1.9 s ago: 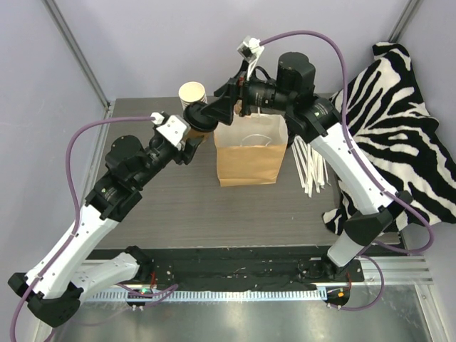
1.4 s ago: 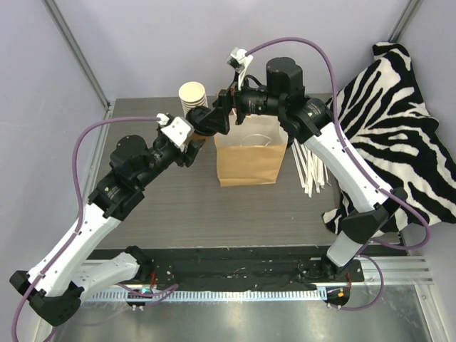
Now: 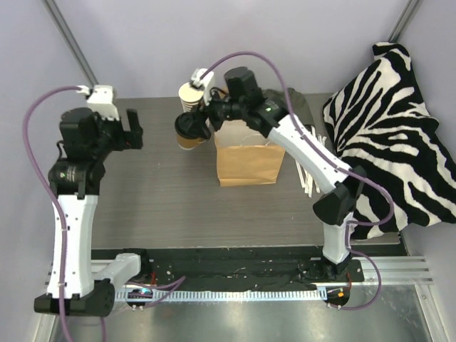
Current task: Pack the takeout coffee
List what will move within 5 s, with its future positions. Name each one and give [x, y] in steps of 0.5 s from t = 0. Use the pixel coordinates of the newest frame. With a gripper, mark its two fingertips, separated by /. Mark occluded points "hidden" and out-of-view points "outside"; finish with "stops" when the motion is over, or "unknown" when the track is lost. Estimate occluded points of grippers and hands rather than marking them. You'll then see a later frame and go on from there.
brown paper coffee cup: [189, 136] [176, 170] [178, 179] [178, 181] [178, 181] [178, 181] [178, 181] [178, 181] [184, 178] [188, 159] [198, 141]
black cup lid: [189, 125] [174, 163] [176, 173] [176, 175] [176, 175] [176, 175] [176, 175] [176, 175] [179, 173] [181, 154] [189, 138]
robot's left gripper: [113, 128]/[143, 129] [109, 150]/[137, 145] [121, 156]/[146, 153] [139, 157]/[162, 162] [162, 162]/[181, 175] [164, 164]/[182, 177] [168, 168]/[185, 179] [171, 167]/[185, 178] [174, 165]/[188, 176] [173, 160]/[187, 171] [171, 110]/[188, 123]
robot's right gripper: [187, 133]/[195, 117] [173, 181]/[176, 164] [174, 183]/[177, 164] [164, 151]/[173, 127] [217, 87]/[237, 68] [244, 88]/[266, 74] [245, 90]/[268, 76] [253, 89]/[276, 74] [264, 103]/[279, 87] [257, 117]/[264, 106] [258, 119]/[258, 119]

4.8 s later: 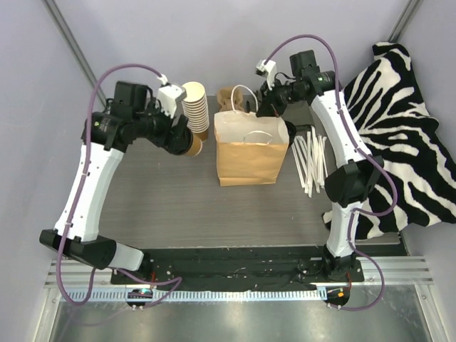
brown paper coffee cup: [190, 144] [210, 136] hidden hidden hidden hidden hidden hidden hidden hidden hidden
black cup lid: [181, 140] [200, 135] hidden hidden hidden hidden hidden hidden hidden hidden hidden
brown paper bag with handles: [250, 148] [238, 153] [235, 167] [234, 181] [234, 183] [233, 183] [235, 178] [240, 170] [243, 167] stops
brown pulp cup carrier: hidden [241, 152] [239, 167] [238, 182] [238, 185] [238, 186] [238, 184] hidden hidden hidden hidden
robot's left gripper: [171, 133]/[187, 145] [187, 114]/[202, 132] [203, 154]/[215, 175] [209, 162]/[219, 182] [214, 168]/[222, 188] [219, 168]/[224, 188] [219, 168]/[223, 188] [223, 164]/[227, 182] [229, 159]/[231, 178] stops
robot's right gripper: [257, 115]/[257, 115] [252, 128]/[252, 128] [247, 147]/[247, 147] [246, 157]/[246, 157] [246, 159]/[246, 159] [247, 160]/[247, 160] [250, 156]/[250, 156] [255, 149]/[255, 149] [260, 143]/[260, 143] [264, 138]/[264, 138] [262, 139]/[262, 139]

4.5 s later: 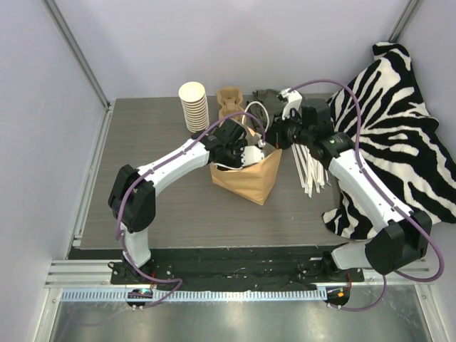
brown paper bag with handles: [246, 165] [246, 165] [245, 166] [242, 167] [240, 169] [239, 171] stops
robot's left gripper: [230, 159]/[231, 177] [230, 159]/[231, 177] [229, 155]/[231, 179] [226, 156]/[229, 180] [227, 154]/[229, 178] [228, 150]/[230, 175] [226, 146]/[231, 172] [225, 142]/[231, 168] [222, 133]/[234, 158] [216, 116]/[235, 138] [194, 96]/[218, 109]
robot's right gripper: [264, 137]/[264, 137] [262, 139]/[262, 139] [262, 140]/[262, 140] [261, 139]/[261, 139] [261, 138]/[261, 138] [262, 136]/[262, 136] [262, 138]/[262, 138] [261, 138]/[261, 138] [259, 137]/[259, 137] [255, 139]/[263, 133] [256, 121]/[273, 111]

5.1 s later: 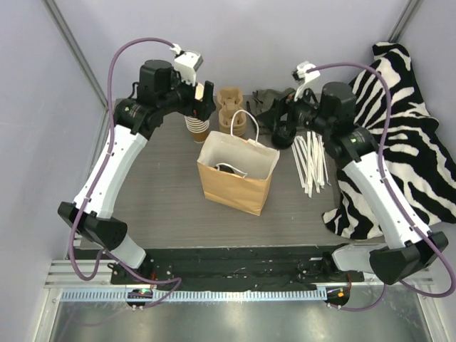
robot's left gripper: [190, 96]/[215, 107] [167, 114]/[191, 119] [164, 141]/[187, 145] [163, 142]/[186, 147] [163, 143]/[186, 148] [162, 146]/[185, 150] [163, 143]/[185, 148] [163, 138]/[186, 144] [162, 138]/[185, 144] [160, 138]/[183, 145] [158, 140]/[182, 146]
robot's right gripper: [260, 115]/[278, 105] [309, 121]/[318, 120] [309, 150]/[313, 149] [310, 144]/[314, 144] [309, 147]/[312, 147] [307, 147]/[309, 147] [310, 138]/[310, 138] [300, 76]/[300, 76] [298, 99]/[302, 98] [312, 137]/[319, 138] [308, 132]/[317, 132]

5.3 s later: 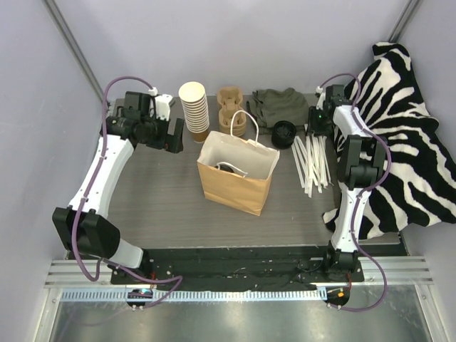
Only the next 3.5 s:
white wrapped straw: [309, 154] [310, 154] [298, 136] [271, 97] [238, 131] [234, 168] [231, 165] [231, 165]
robot's left gripper: [159, 142]/[182, 148] [159, 144]/[182, 150] [158, 141]/[181, 148] [162, 141]/[185, 147] [161, 145]/[184, 149] [161, 146]/[184, 150] [146, 131]/[168, 131] [140, 143]/[163, 141]
robot's right gripper: [306, 135]/[314, 135] [304, 135]/[310, 136] [304, 119]/[304, 119] [264, 56]/[264, 56] [212, 118]/[212, 118] [218, 141]/[224, 124] [235, 96]/[254, 76] [302, 117]/[325, 117]

